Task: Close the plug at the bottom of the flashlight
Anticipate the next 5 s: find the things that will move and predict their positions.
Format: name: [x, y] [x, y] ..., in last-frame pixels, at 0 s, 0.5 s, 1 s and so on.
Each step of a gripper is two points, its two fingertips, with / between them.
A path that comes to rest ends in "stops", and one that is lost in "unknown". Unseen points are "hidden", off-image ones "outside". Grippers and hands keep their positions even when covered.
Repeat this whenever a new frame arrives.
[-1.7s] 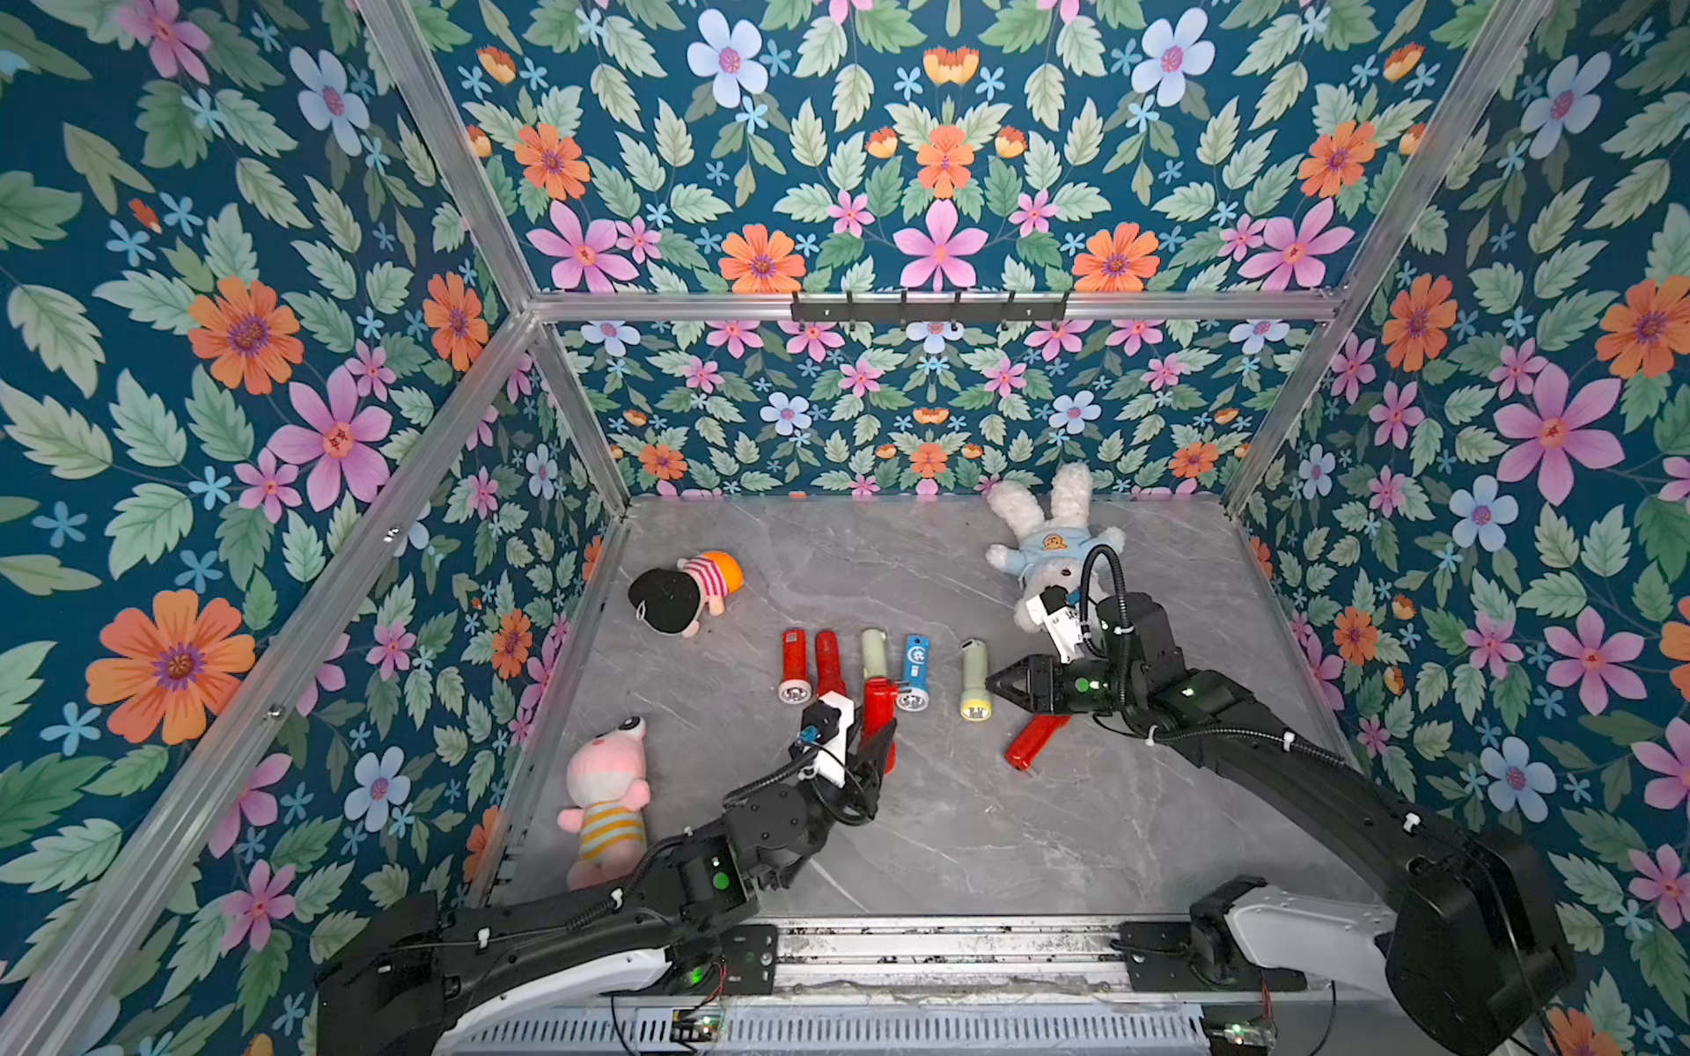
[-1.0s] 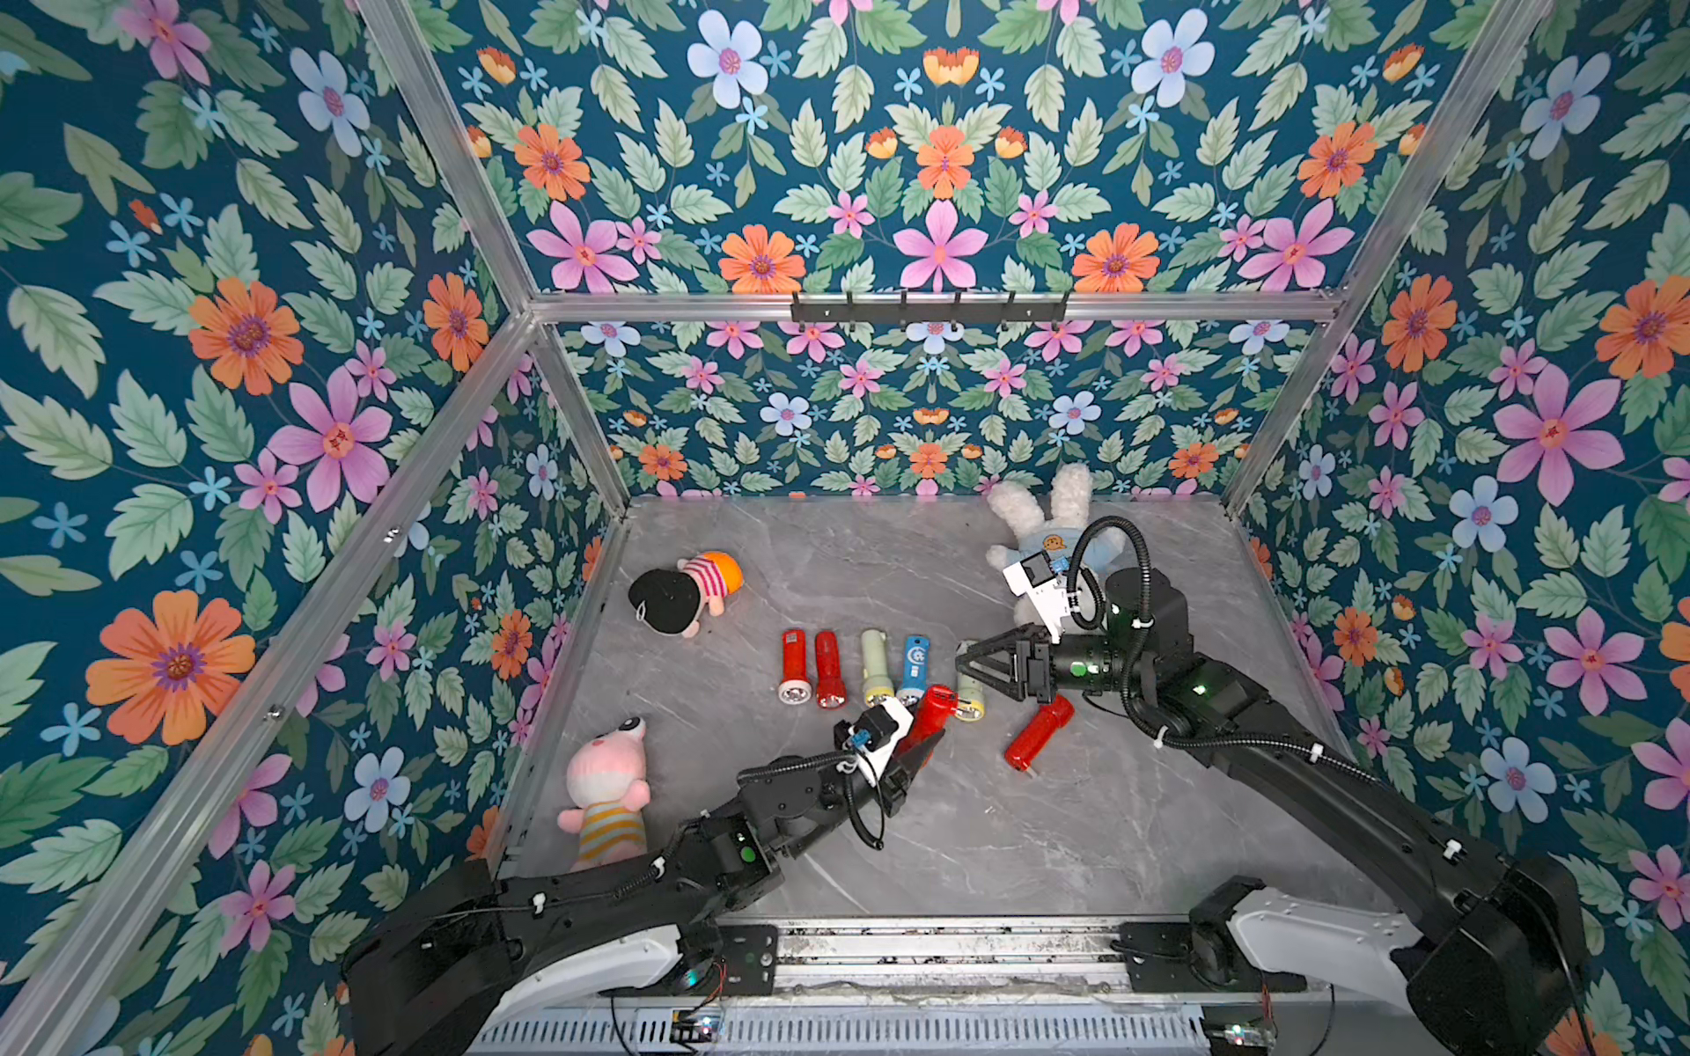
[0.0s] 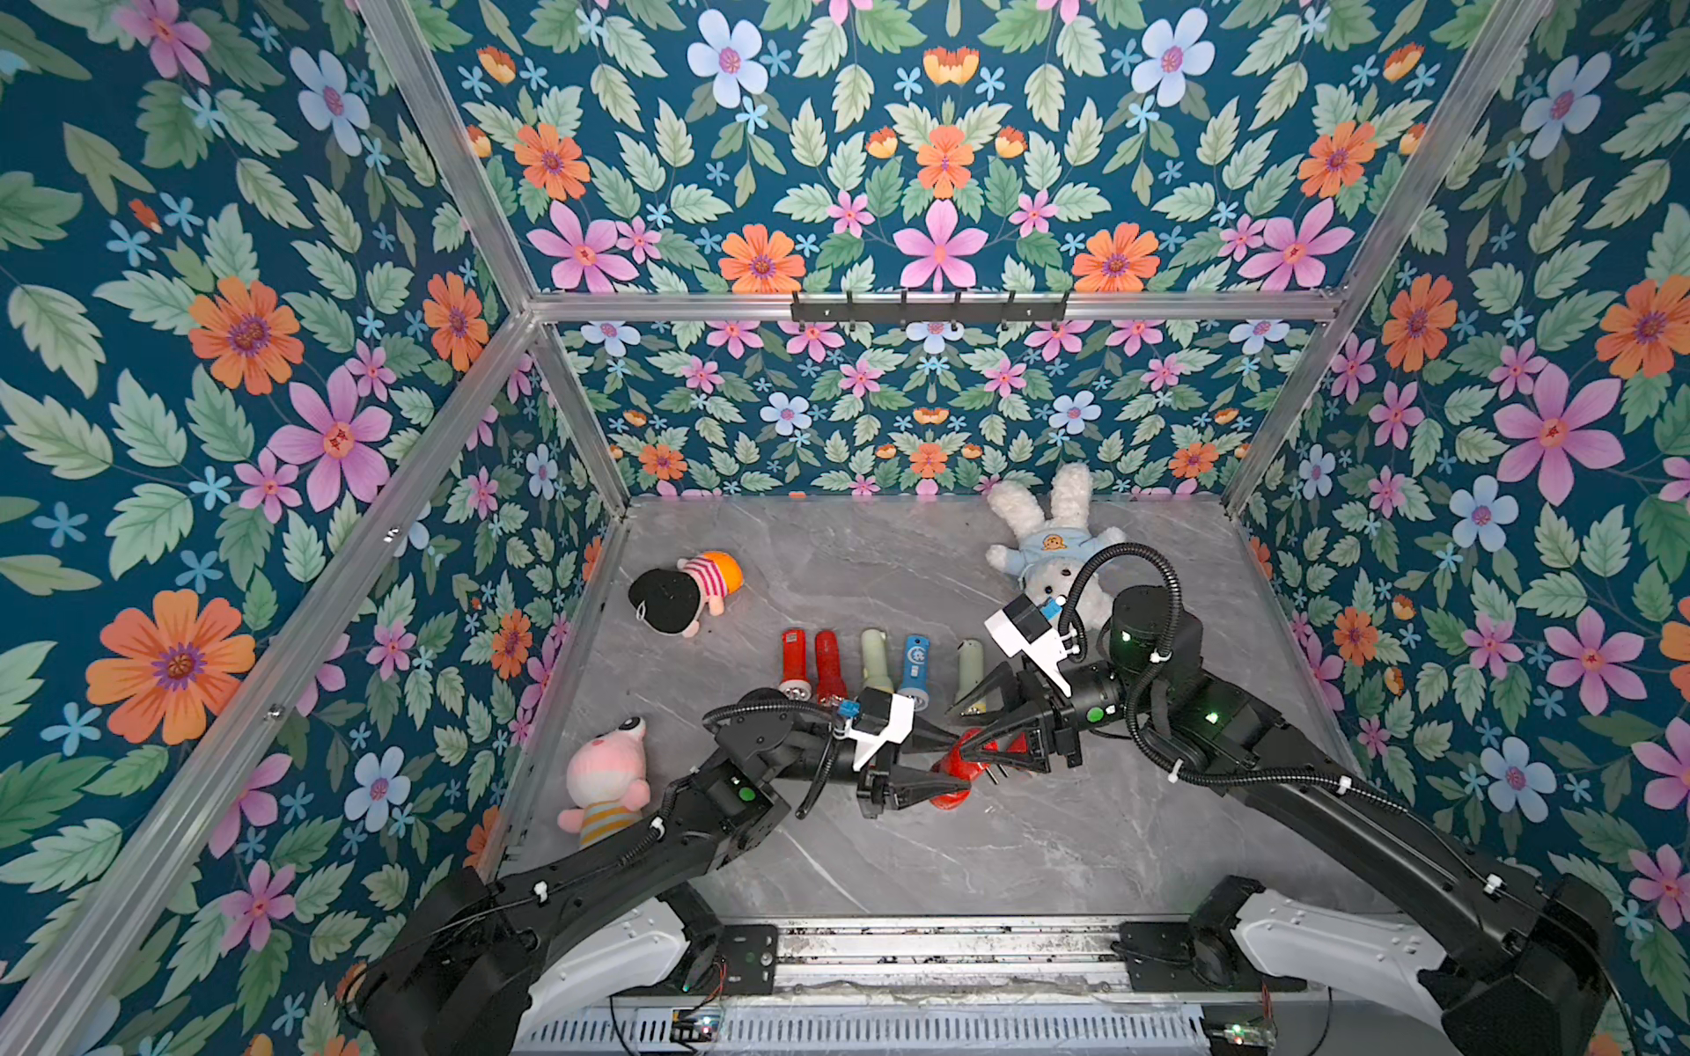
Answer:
red flashlight: [956, 774] [956, 778] [956, 786] [956, 794] [961, 744] [972, 655] [987, 649] [998, 665] [992, 670] [980, 675] [969, 678]
pale green flashlight: [972, 678] [972, 678] [972, 678] [972, 678] [972, 678] [972, 678] [972, 678] [970, 678] [962, 679] [949, 680] [937, 681]
robot's left gripper: [971, 747]/[970, 779] [971, 761]/[967, 792] [971, 766]/[966, 798] [970, 775]/[962, 807] [973, 757]/[968, 789] [972, 597]/[991, 605] [979, 647]/[998, 644] [995, 658]/[1013, 654] [977, 675]/[996, 671] [965, 672]/[992, 668] [956, 666]/[990, 661]
robot's right gripper: [960, 748]/[948, 717] [975, 764]/[959, 730] [975, 766]/[960, 742] [969, 758]/[964, 750] [979, 669]/[980, 664] [1051, 665]/[1061, 665] [1080, 678]/[1091, 680] [1075, 682]/[1086, 684] stops

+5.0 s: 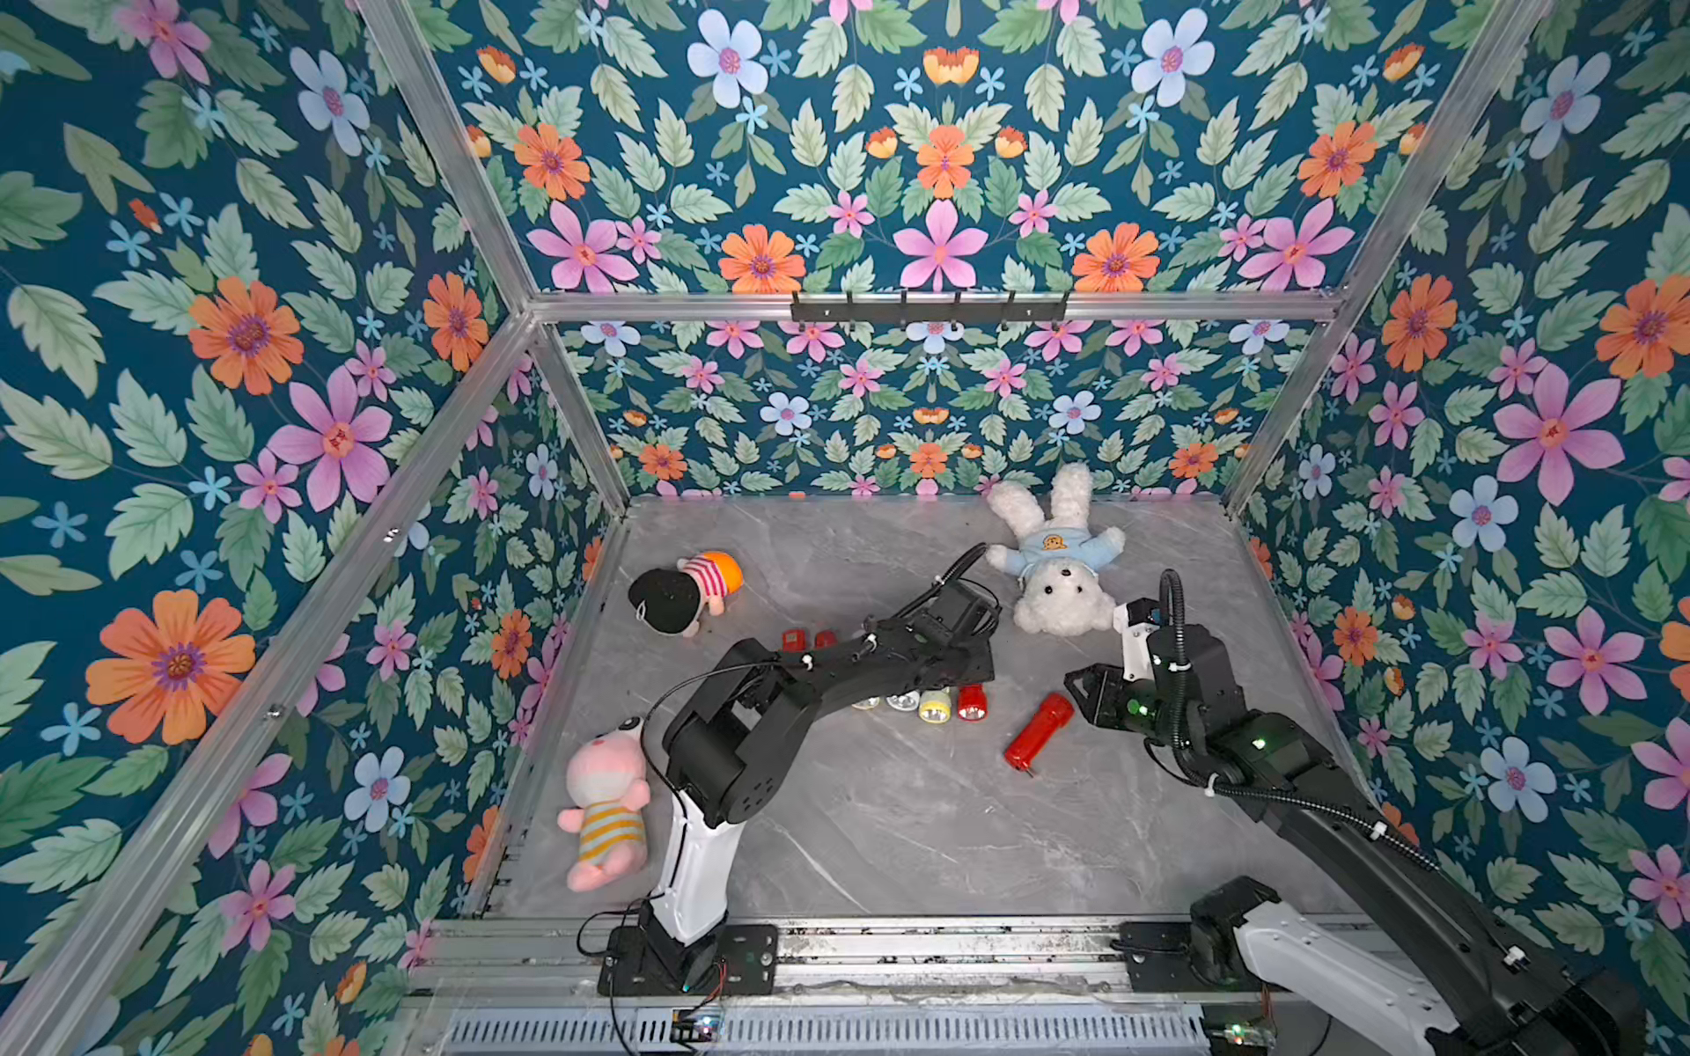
red flashlight: [1038, 731] [1038, 731] [1038, 731] [1038, 731] [1046, 731] [1081, 731] [1085, 731] [1085, 731] [1085, 731] [1083, 729] [1070, 719]
robot's left gripper: [956, 666]/[990, 661] [983, 683]/[1022, 685] [1013, 713]/[1053, 722] [1011, 722]/[1050, 734] [1017, 753]/[1058, 764] [1072, 731]/[1113, 740] [1074, 686]/[1110, 698] [1012, 651]/[1042, 679] [954, 631]/[990, 653] [937, 641]/[975, 662] [917, 646]/[955, 664]
robot's right gripper: [1065, 679]/[1082, 682] [1062, 675]/[1103, 685] [1075, 680]/[1114, 696] [1075, 685]/[1115, 702] [1074, 687]/[1115, 704] [1111, 669]/[1157, 685] [1128, 690]/[1174, 703] [1122, 692]/[1163, 711] [1079, 729]/[1125, 744] [1063, 735]/[1106, 744] [1058, 722]/[1076, 727]

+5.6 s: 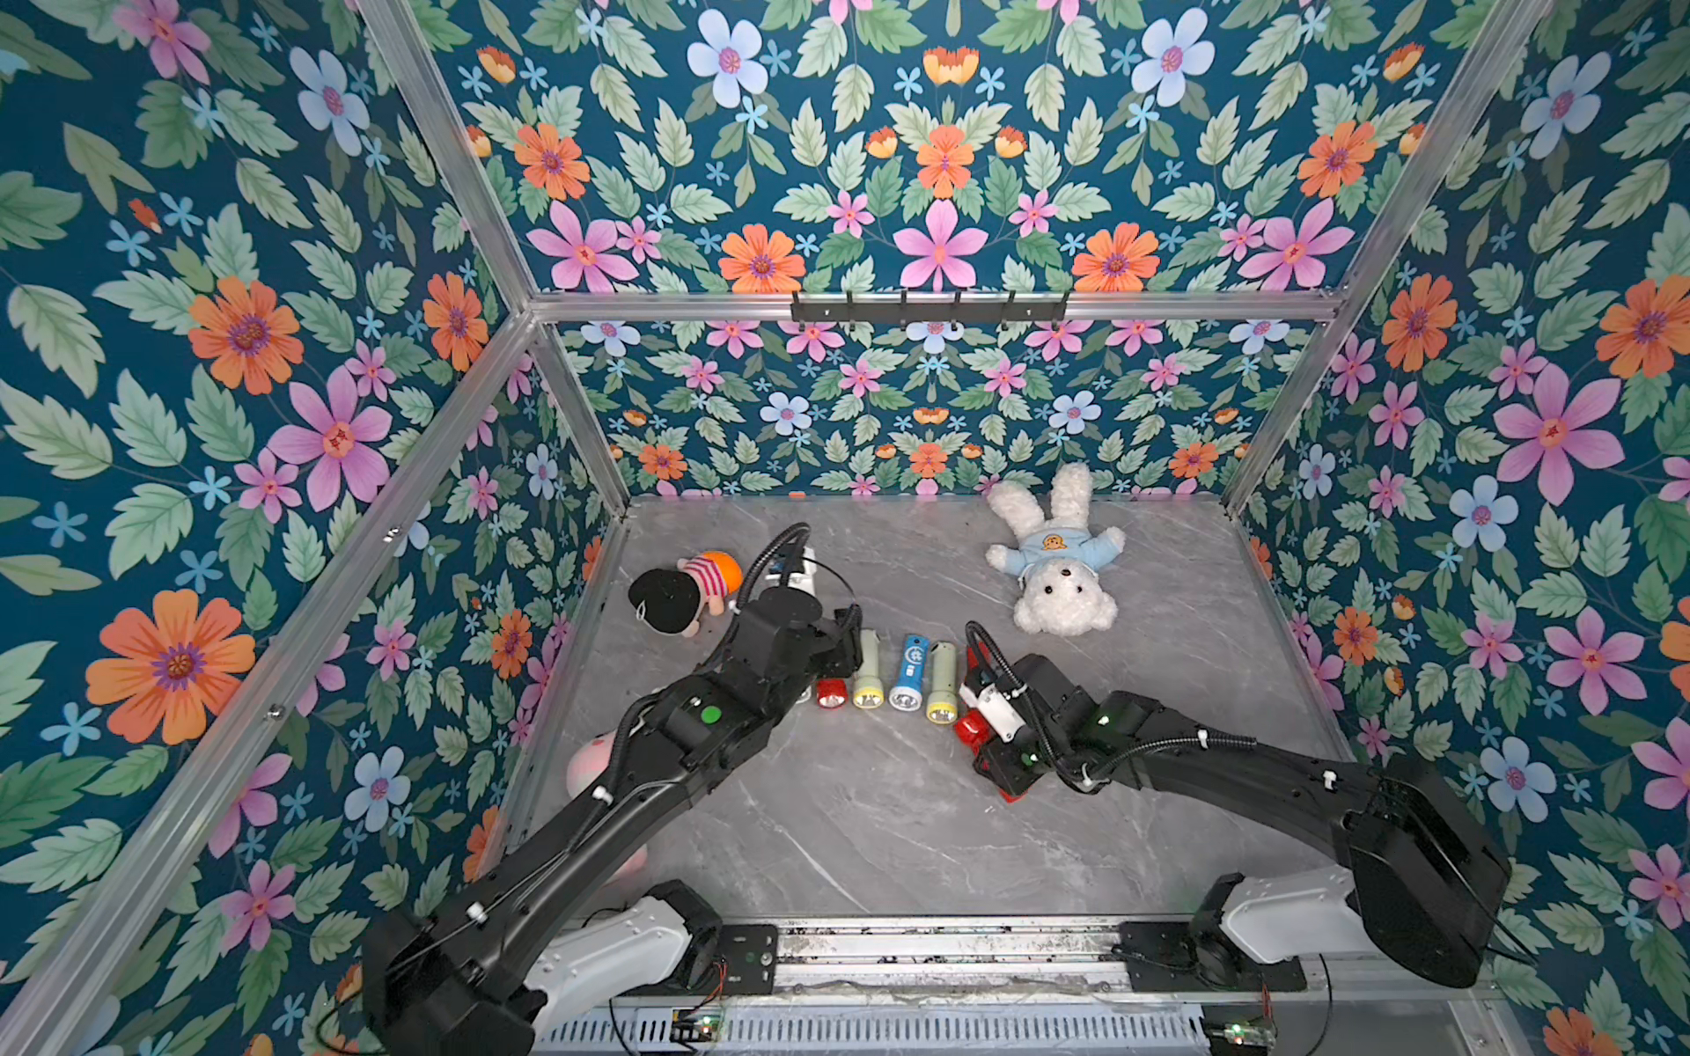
red flashlight: [993, 755] [922, 805] [917, 804] stops
robot's left gripper: [818, 617]/[862, 615] [777, 629]/[821, 618] [776, 629]/[820, 617] [776, 627]/[817, 616] [882, 681]/[922, 689] [902, 763]/[932, 776] [879, 760]/[900, 768] [878, 764]/[884, 766] [893, 783]/[893, 783] [901, 784]/[925, 789] [896, 768]/[935, 779]
robot's right gripper: [978, 767]/[995, 754] [922, 823]/[932, 802] [916, 833]/[934, 795] [948, 813]/[977, 774] [986, 810]/[1002, 801] [967, 845]/[967, 844] [935, 838]/[936, 838] [956, 824]/[957, 824] [960, 793]/[961, 793] [949, 770]/[949, 770] [997, 741]/[1013, 741]

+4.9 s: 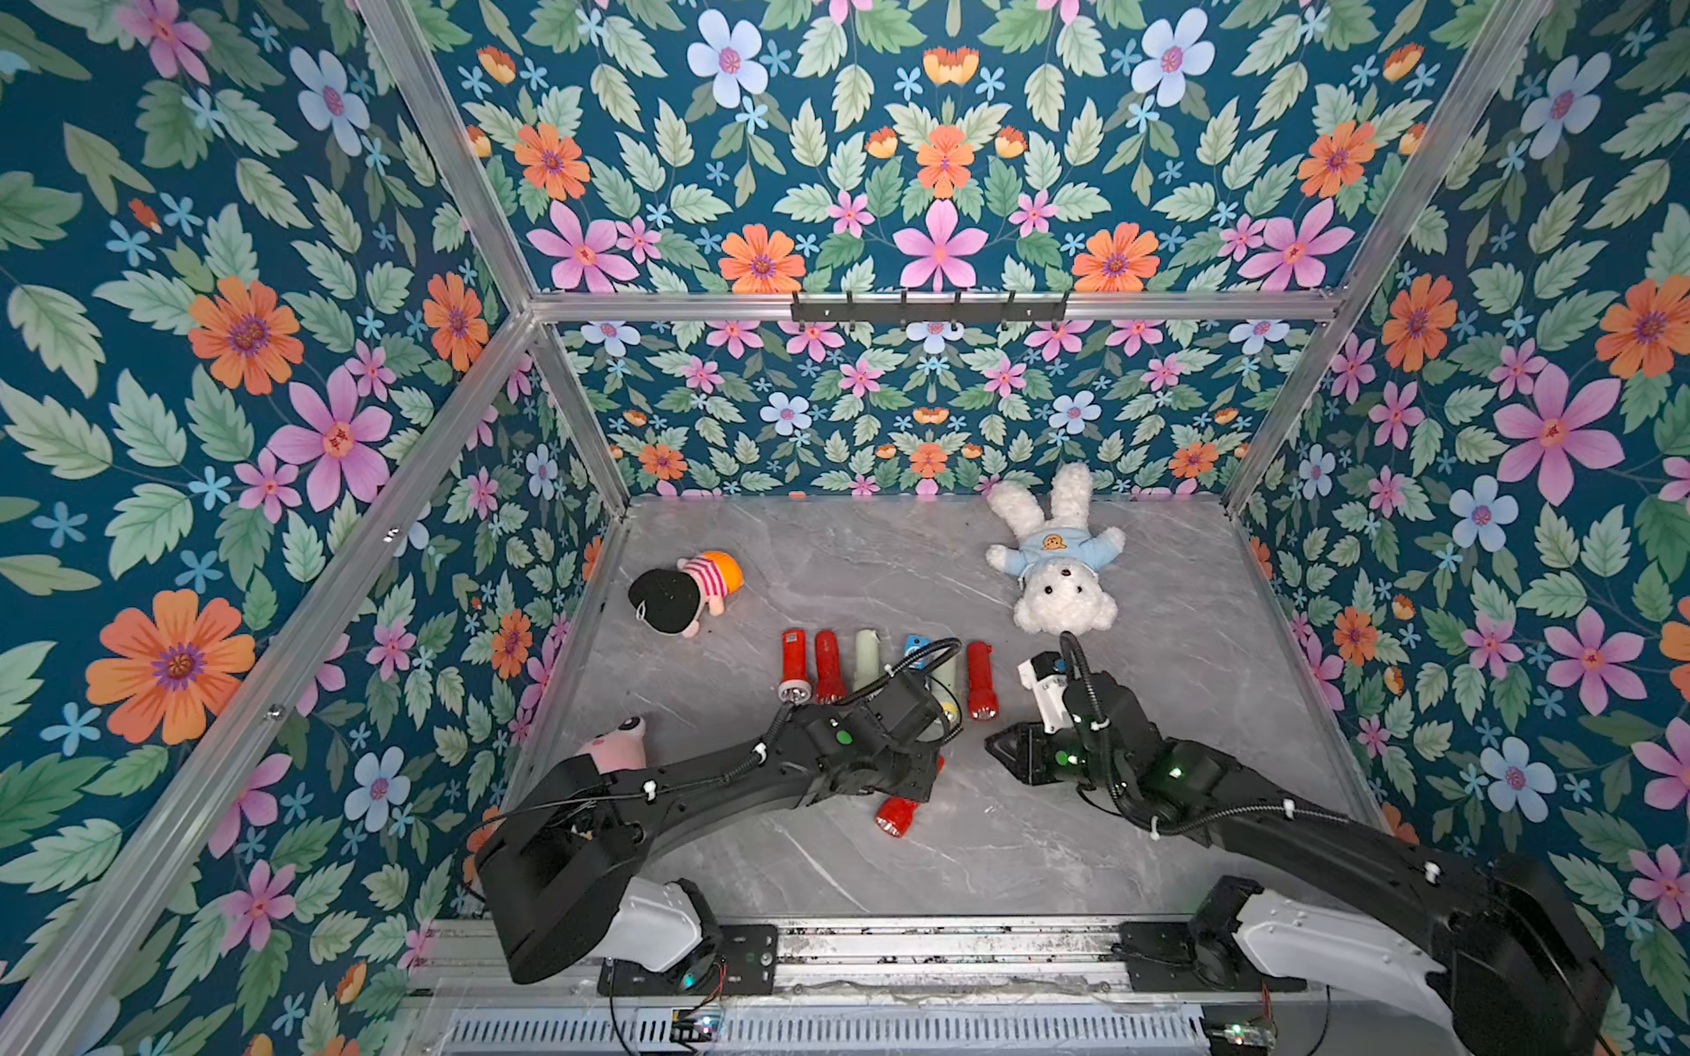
red flashlight: [911, 795] [908, 795] [905, 779] [897, 746] [899, 736] [904, 736] [898, 707] [897, 691] [894, 684] [891, 680] [884, 674]
robot's left gripper: [898, 767]/[935, 777] [893, 779]/[925, 790] [900, 781]/[921, 787] [893, 715]/[913, 728] [916, 716]/[932, 739] [926, 724]/[939, 751] [900, 675]/[919, 695] [903, 666]/[922, 686] [896, 659]/[915, 678] [897, 650]/[916, 668] [888, 645]/[908, 662]
robot's right gripper: [986, 744]/[998, 743] [1040, 746]/[1058, 749] [1040, 749]/[1058, 753] [1031, 733]/[1049, 735] [994, 698]/[1007, 692] [971, 681]/[982, 670] [958, 664]/[980, 665] [937, 634]/[957, 638] [924, 643]/[944, 649] [916, 637]/[936, 644] [913, 637]/[928, 643]

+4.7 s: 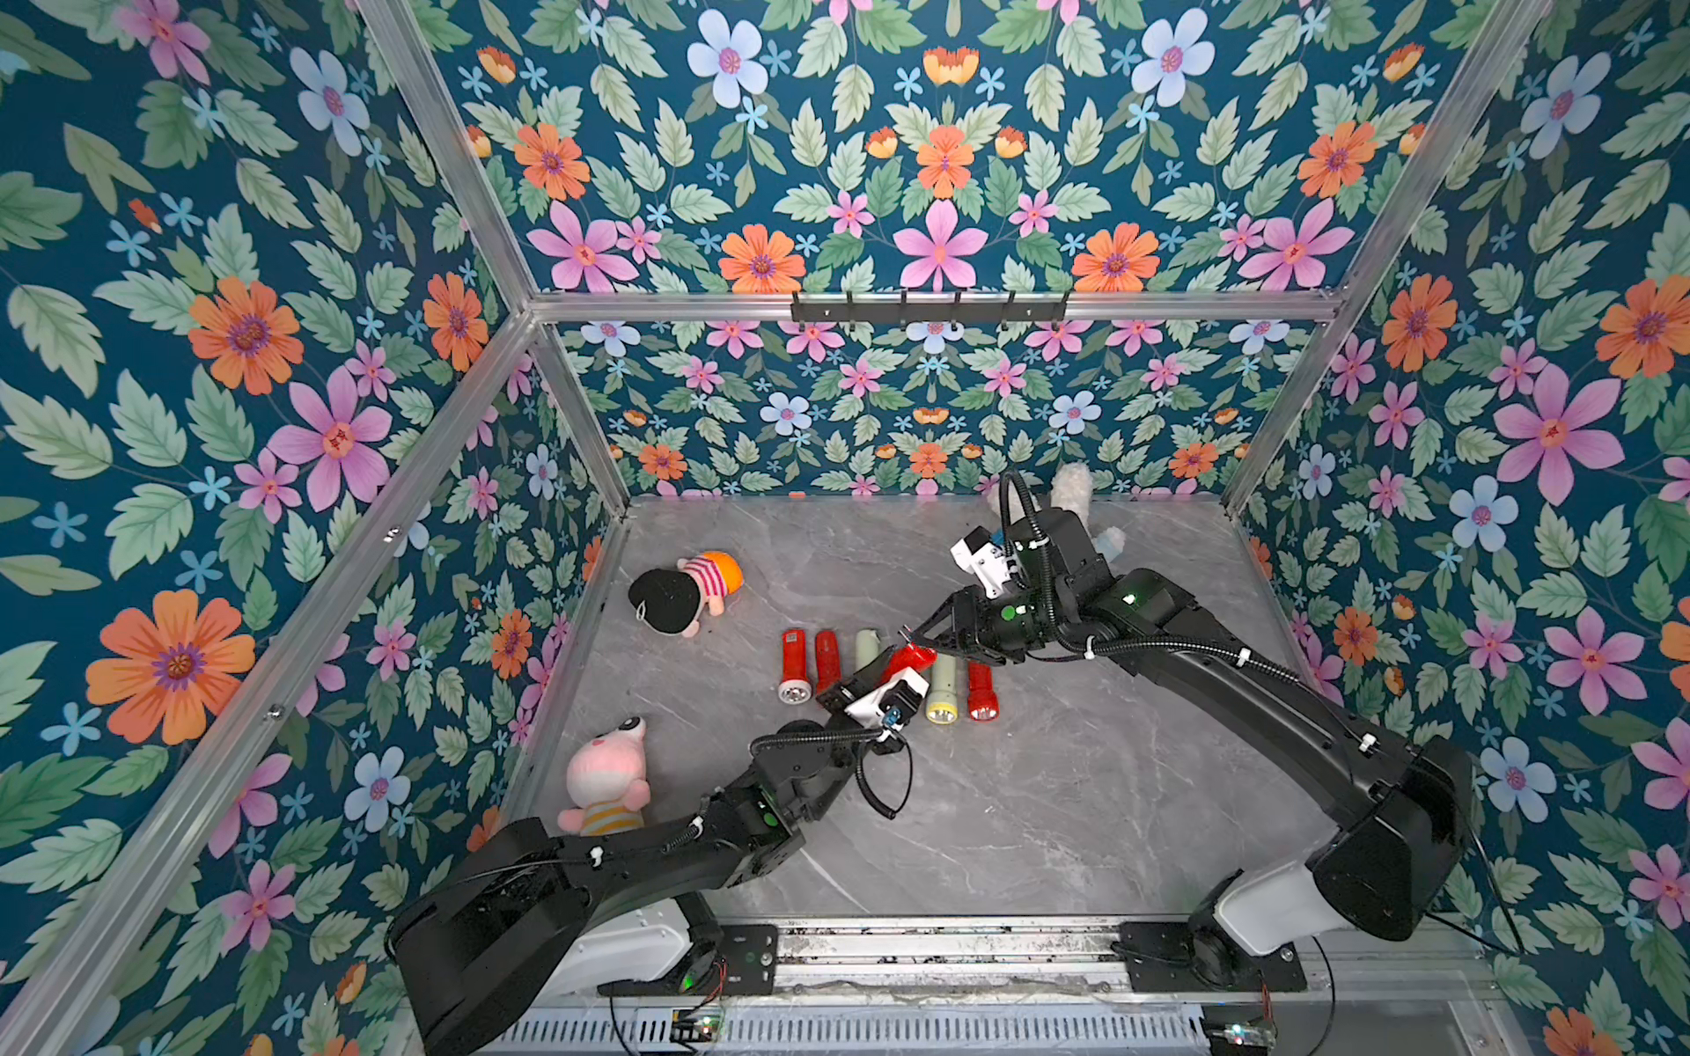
robot's left gripper: [895, 650]/[914, 668] [884, 642]/[904, 658] [881, 641]/[902, 657] [883, 640]/[905, 657] [892, 641]/[913, 658] [893, 637]/[914, 653] [890, 631]/[912, 647] [890, 628]/[912, 644] stops

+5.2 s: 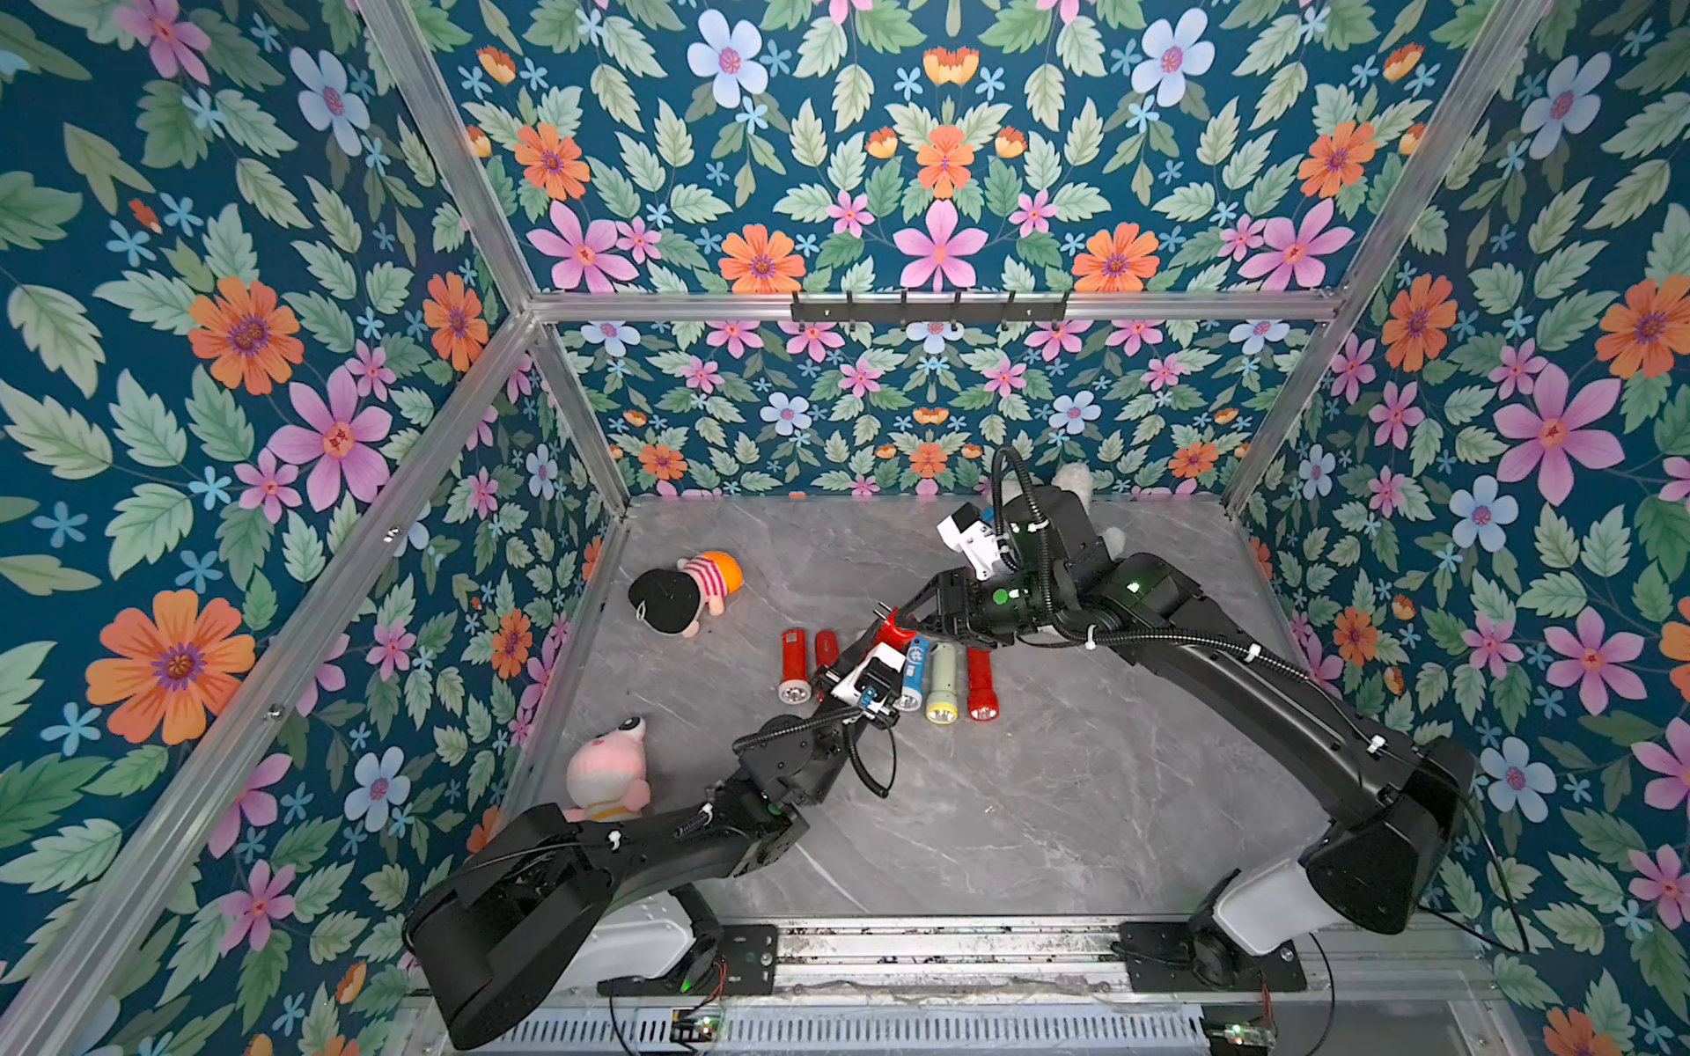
red flashlight: [877, 657] [876, 656] [874, 655] [876, 656] [878, 656] [875, 653] [878, 644] hidden hidden [763, 655] [763, 668]
robot's left gripper: [882, 622]/[905, 637] [884, 623]/[907, 638] [877, 621]/[900, 635] [883, 620]/[906, 635] [888, 619]/[910, 634] [882, 618]/[905, 633] [877, 619]/[900, 633] [807, 559]/[832, 563] [764, 618]/[786, 616] [754, 653]/[774, 649] [754, 665]/[774, 662]
robot's right gripper: [899, 616]/[921, 624] [896, 619]/[916, 626] [900, 621]/[909, 625] [900, 609]/[921, 617] [898, 613]/[917, 620] [902, 616]/[912, 620] [910, 623]/[912, 624] [969, 651]/[979, 655] [995, 659]/[1006, 664] stops

